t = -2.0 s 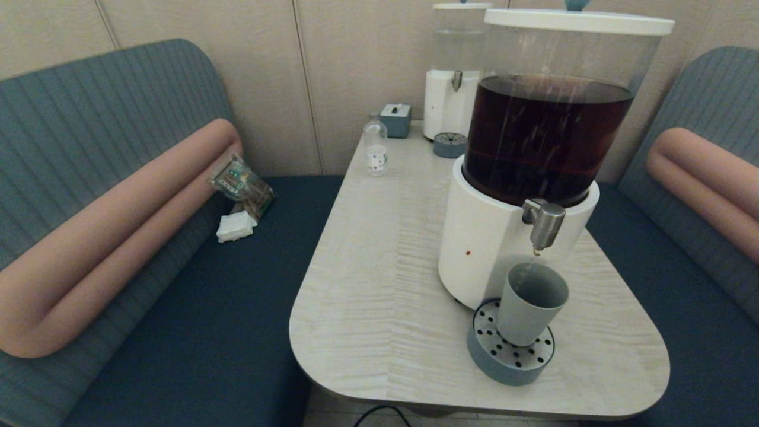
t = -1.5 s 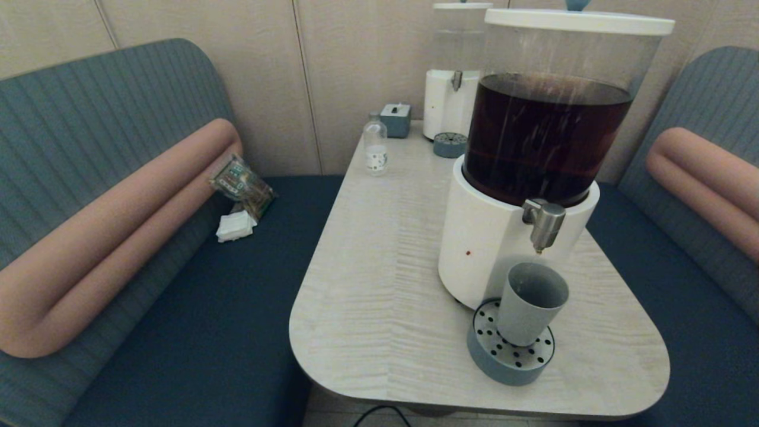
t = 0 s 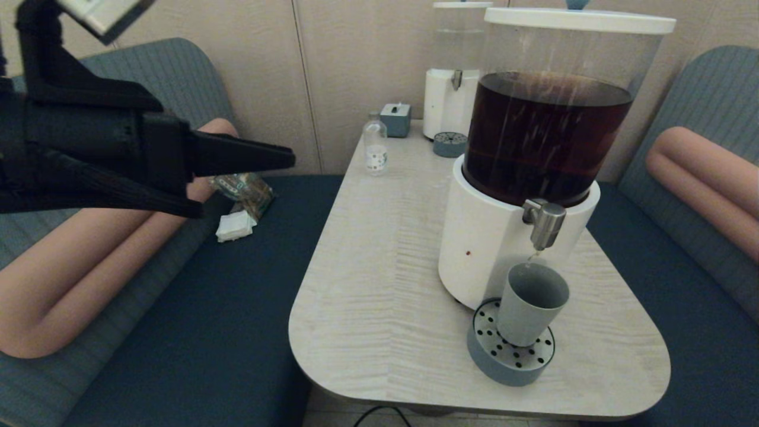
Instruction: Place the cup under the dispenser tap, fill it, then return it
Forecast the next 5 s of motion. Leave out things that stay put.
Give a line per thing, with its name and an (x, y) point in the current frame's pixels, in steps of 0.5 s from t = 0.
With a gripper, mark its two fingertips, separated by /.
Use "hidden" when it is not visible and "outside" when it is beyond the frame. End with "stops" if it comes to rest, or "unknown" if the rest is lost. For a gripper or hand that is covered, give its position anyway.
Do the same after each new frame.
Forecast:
robot's left gripper: (286, 155)/(287, 155) (377, 167)/(378, 168) (486, 156)/(487, 157) (492, 184)/(493, 185) (495, 187)/(496, 188) (488, 201)/(489, 202) (498, 211)/(499, 212) (514, 219)/(515, 220) (526, 214)/(527, 216) (524, 208)/(524, 209) (531, 204)/(532, 206)

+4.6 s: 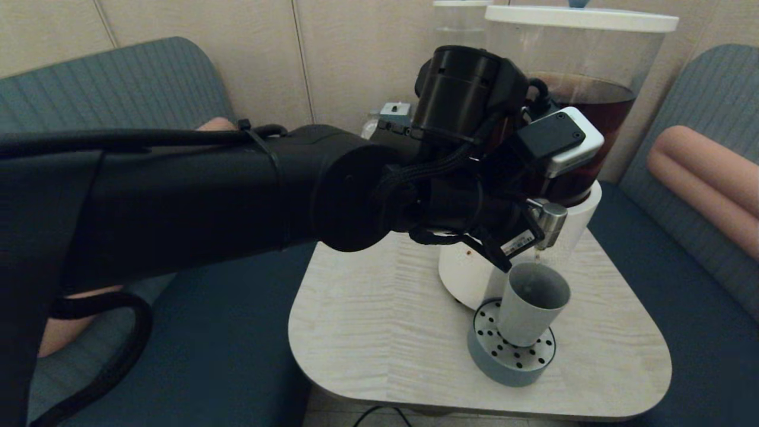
robot's left gripper: (525, 206)/(526, 208) (534, 204)/(534, 205) (549, 200)/(550, 201) (548, 204)/(549, 205) (521, 227)/(522, 229) (497, 222)/(498, 223) (434, 208)/(436, 208) (347, 230)/(348, 231) (388, 208)/(389, 209) (397, 241)/(398, 241) (418, 284)/(431, 299)

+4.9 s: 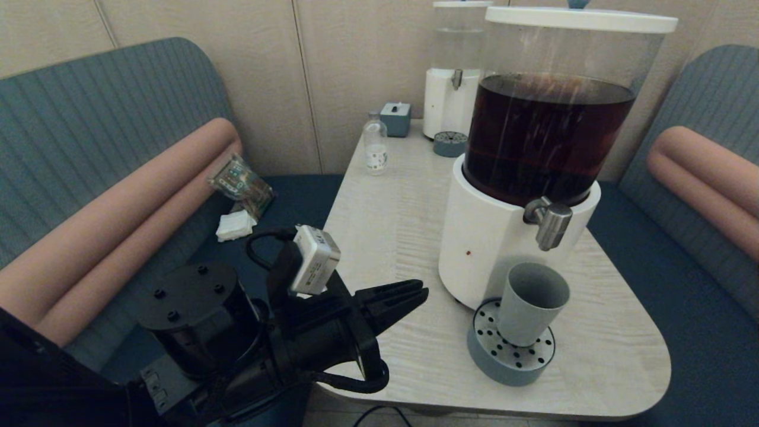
robot's left gripper: (419, 284)/(422, 288) (420, 283)/(454, 321) (441, 300)/(487, 357) (468, 317)/(520, 381) (472, 304)/(527, 358) (480, 296)/(536, 348) (492, 296)/(546, 350) (497, 294)/(551, 346) (502, 292)/(556, 343) (506, 287)/(560, 336) (504, 281)/(559, 327)

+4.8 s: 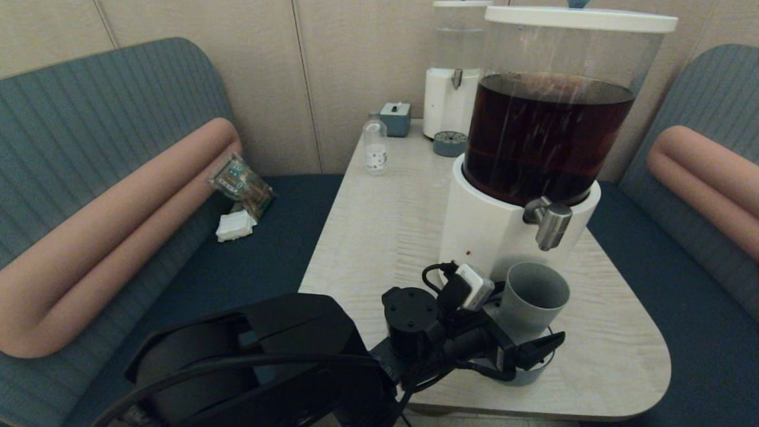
grey cup: (531, 304) (531, 304) (531, 304) (529, 298) (529, 293) (536, 316) (491, 321) (395, 266) (342, 212) (354, 217) (350, 223)
robot's left gripper: (507, 284)/(561, 332) (505, 281)/(559, 326) (504, 278)/(558, 321) (507, 278)/(550, 311) (515, 279)/(549, 305) (525, 302)/(564, 332) (487, 322)/(525, 356) (387, 256)/(417, 272) (338, 207)/(364, 215) (349, 212)/(373, 218) (340, 220)/(362, 225)

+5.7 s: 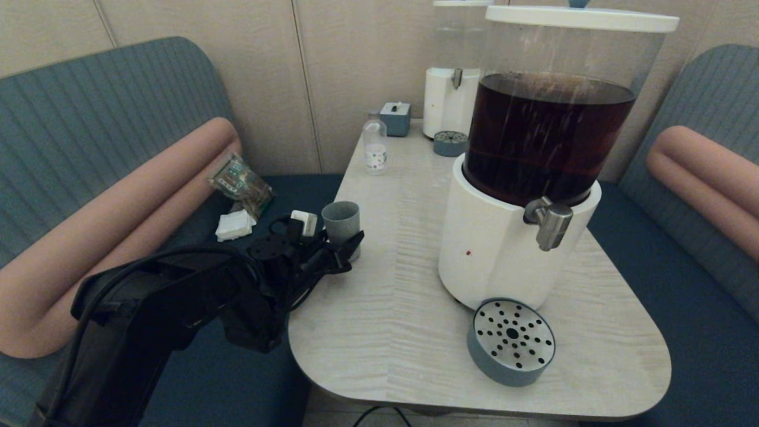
robot's left gripper: (337, 226)/(361, 232) (333, 224)/(365, 231) (324, 230)/(361, 237) (308, 248)/(348, 258) (279, 243)/(325, 259) (265, 237)/(290, 247) (181, 225)/(182, 225) outside outside outside outside

